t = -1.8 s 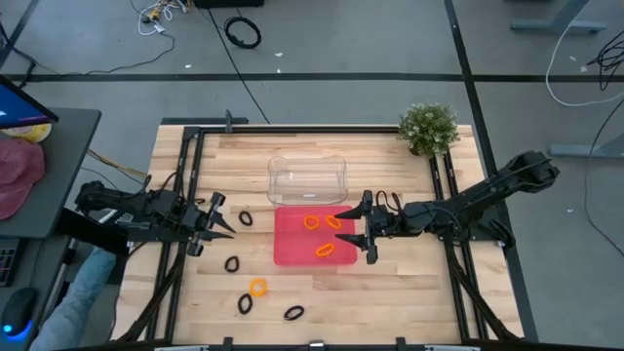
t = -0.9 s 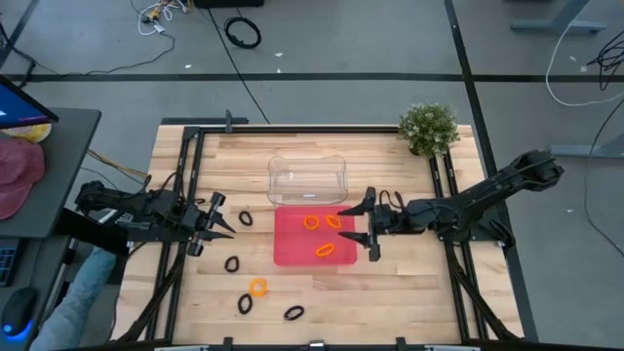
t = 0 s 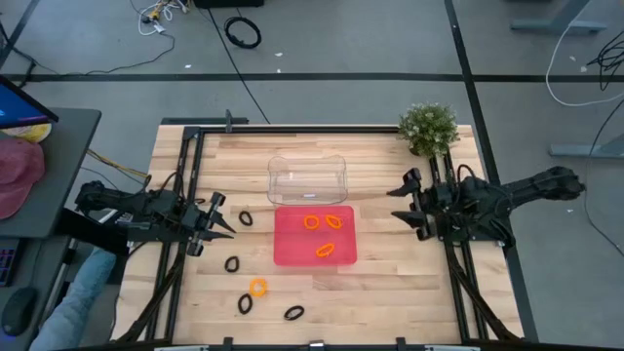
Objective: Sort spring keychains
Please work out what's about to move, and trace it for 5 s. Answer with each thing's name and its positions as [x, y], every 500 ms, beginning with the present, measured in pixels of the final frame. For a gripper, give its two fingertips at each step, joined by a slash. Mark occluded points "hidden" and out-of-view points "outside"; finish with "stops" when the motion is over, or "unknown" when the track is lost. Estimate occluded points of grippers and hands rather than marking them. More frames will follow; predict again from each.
robot's left gripper: [235, 233]/[233, 237] [235, 233]/[233, 237] [235, 233]/[233, 237] [235, 233]/[233, 237] [235, 233]/[233, 237] [234, 232]/[232, 236] [218, 221]/[215, 226] [207, 234]/[203, 238] [254, 275]/[251, 280] [291, 287]/[289, 292] [296, 299]/[295, 303]
robot's right gripper: [392, 212]/[388, 193] [392, 200]/[388, 182] [402, 194]/[400, 177] [401, 192]/[401, 176] [390, 202]/[391, 186] stops

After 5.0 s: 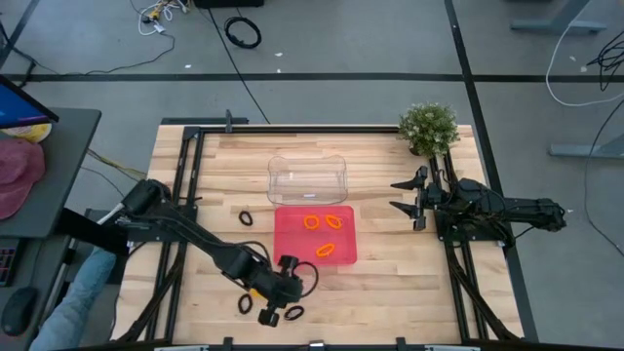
black spring keychain: [293, 313] [293, 313] [293, 313] [293, 313] [294, 313] [299, 313] [315, 310] [327, 287] [326, 253] [325, 219] [323, 191]
robot's left gripper: [296, 299]/[295, 303] [302, 310]/[300, 314] [297, 302]/[296, 314] [298, 308]/[296, 324] [300, 305]/[299, 317] [297, 314]/[297, 314] [316, 313]/[316, 313] [327, 282]/[327, 282] [324, 246]/[324, 246] [324, 215]/[324, 216] [321, 186]/[321, 186]

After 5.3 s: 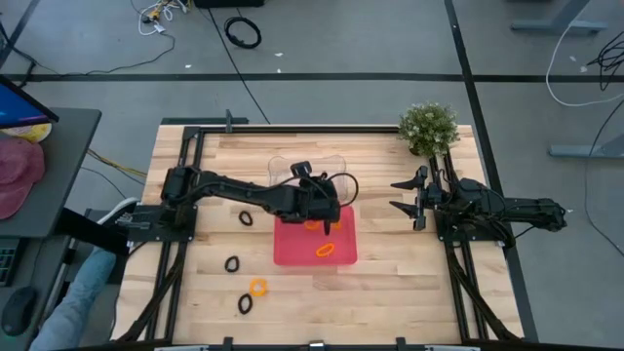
black spring keychain: [322, 179] [322, 172] hidden hidden [331, 191] stops
robot's left gripper: [319, 176]/[319, 177] [321, 168]/[321, 169] [325, 169]/[329, 178] [325, 167]/[330, 179] [323, 178]/[328, 191] [316, 211]/[321, 224] [305, 248]/[309, 262] [281, 286]/[284, 299] [249, 306]/[254, 319] [241, 306]/[247, 317] [239, 298]/[245, 307]

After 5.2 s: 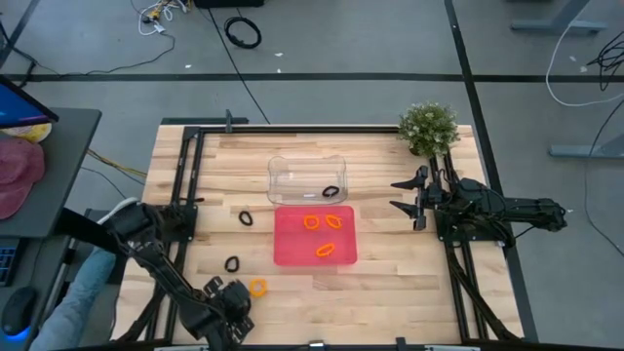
black spring keychain: [245, 304] hidden hidden hidden [261, 265] [272, 247] [282, 221] [285, 187] [286, 163] stops
robot's left gripper: [239, 298]/[245, 307] [241, 297]/[247, 306] [243, 305]/[243, 306] [246, 306]/[246, 306] [249, 278]/[249, 279] [270, 242]/[270, 242] [279, 217]/[279, 217] [283, 184]/[283, 184] [281, 158]/[281, 158] [280, 149]/[280, 149] [282, 155]/[283, 156]

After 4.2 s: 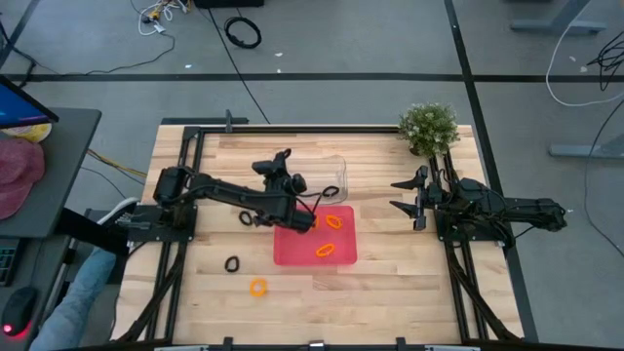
black spring keychain: [286, 155] [286, 158] [287, 162] [301, 189] [316, 215] [318, 207] [297, 185] [294, 172] [301, 188] [307, 197] [308, 198]
robot's left gripper: [281, 153]/[281, 154] [281, 151]/[281, 152] [282, 161]/[282, 161] [291, 188]/[291, 189] [312, 210]/[313, 210] [314, 203]/[314, 203] [293, 181]/[293, 181] [290, 167]/[292, 169] [292, 163]/[300, 175] [291, 163]/[300, 175] [288, 179]/[295, 193]

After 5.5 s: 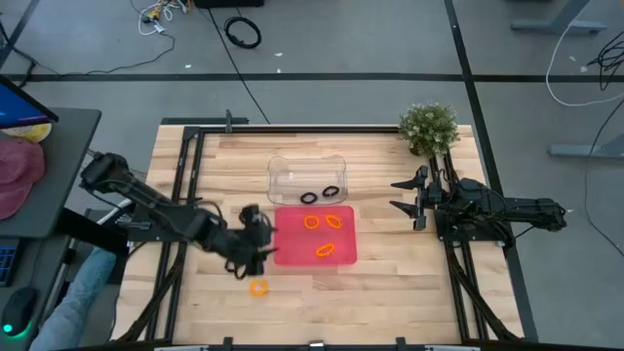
orange spring keychain: [258, 288] hidden hidden hidden hidden hidden hidden [253, 298] [274, 293] [291, 287] [304, 258]
robot's left gripper: [278, 232]/[280, 248] [268, 272]/[270, 287] [261, 276]/[266, 289] [258, 295]/[262, 306] [248, 300]/[253, 311] [247, 306]/[253, 317] [233, 304]/[239, 314] [244, 303]/[245, 305] [284, 288]/[284, 288] [286, 279]/[286, 279] [298, 253]/[298, 253]

